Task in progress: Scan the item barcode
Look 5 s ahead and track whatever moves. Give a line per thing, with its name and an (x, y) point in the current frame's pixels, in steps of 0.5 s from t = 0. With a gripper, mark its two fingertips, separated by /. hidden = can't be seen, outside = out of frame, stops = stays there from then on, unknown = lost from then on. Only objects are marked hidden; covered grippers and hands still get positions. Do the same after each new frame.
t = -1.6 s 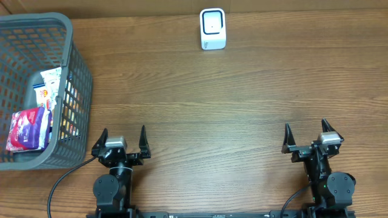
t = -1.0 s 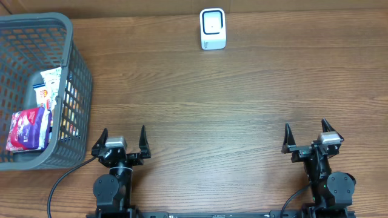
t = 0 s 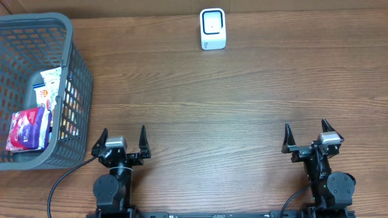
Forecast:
robot's left gripper: (107, 129)/(139, 126) (107, 129)/(139, 126) (107, 129)/(139, 126) (107, 129)/(139, 126) (107, 129)/(139, 126) (107, 129)/(139, 126) (107, 129)/(139, 126) (120, 119)/(151, 124) (95, 106)/(138, 114) (11, 50)/(58, 36) outside

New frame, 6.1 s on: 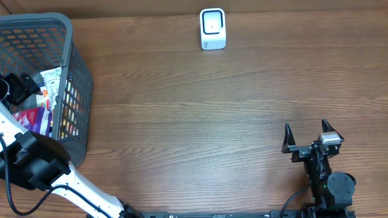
white tube with gold cap: (55, 92) (54, 92) (54, 92) (54, 93) (54, 93) (53, 90) (36, 65) (47, 75) (66, 96) stops
robot's left gripper: (12, 117)/(40, 95) (32, 123)/(60, 108) (40, 119)/(53, 112) (38, 95)/(58, 85) (49, 106)/(61, 100) (56, 103)/(56, 103) (20, 59)/(20, 59) (42, 32)/(44, 31) (10, 83)/(35, 64) (61, 101)/(80, 89) (74, 114)/(87, 107)

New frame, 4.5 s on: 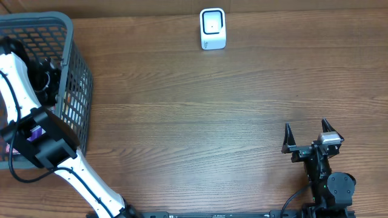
white tube with gold cap: (67, 97) (67, 96) (60, 85) (47, 64) (83, 63) (161, 70) (204, 97) (206, 117) stops
robot's left gripper: (61, 101)/(80, 89) (74, 114)/(87, 107) (71, 102)/(73, 101) (49, 77)/(51, 76) (14, 41)/(15, 40) (157, 50)/(158, 50) (199, 106)/(200, 106) (186, 105)/(203, 108) (107, 47)/(141, 41) outside/(13, 78) (12, 119)/(36, 96)

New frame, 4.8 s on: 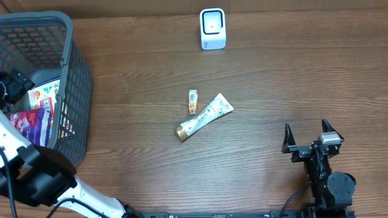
pink and purple Carefree pack: (28, 130) (30, 130) (30, 128) (30, 128) (31, 128) (31, 128) (33, 111) (34, 72) (113, 48) (181, 54) (208, 71)
robot's left gripper: (5, 115)/(30, 90) (27, 124)/(46, 107) (31, 121)/(53, 106) (24, 127)/(45, 114) (20, 130)/(43, 115) (36, 131)/(47, 124) (32, 116)/(32, 116) (12, 75)/(12, 75) (122, 45)/(122, 45) (219, 66)/(219, 66) (219, 77)/(225, 78)

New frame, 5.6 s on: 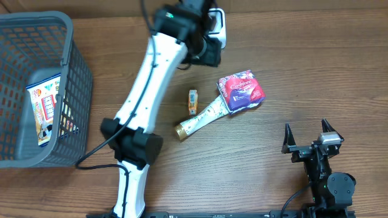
cream printed pouch with blue edges: (49, 109) (49, 109) (49, 109) (49, 109) (49, 109) (49, 109) (49, 109) (49, 109) (48, 103) (44, 89) (46, 98)
robot's left gripper: (194, 57)/(215, 58) (99, 26)/(136, 19) (12, 68)/(43, 43) (22, 70)/(51, 47) (26, 71)/(58, 50) outside/(19, 61) (27, 115)/(50, 91) (44, 113)/(66, 95) (55, 118)/(68, 109) (55, 104)/(55, 104) (7, 61)/(8, 61)

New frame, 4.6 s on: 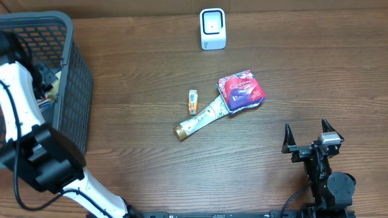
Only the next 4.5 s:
cream printed pouch with blue edges: (44, 87) (47, 100) (48, 106) (48, 105) (47, 104) (42, 65) (85, 50) (156, 73) (166, 91) (167, 107)
robot's left gripper: (46, 91)/(46, 91) (1, 66)/(8, 60) (37, 98)/(61, 77) (50, 112)/(72, 97) (58, 105)/(58, 105) (28, 64)/(28, 64) (106, 37)/(106, 37) (162, 70)/(163, 70) (167, 91)/(167, 91) (159, 101)/(180, 101)

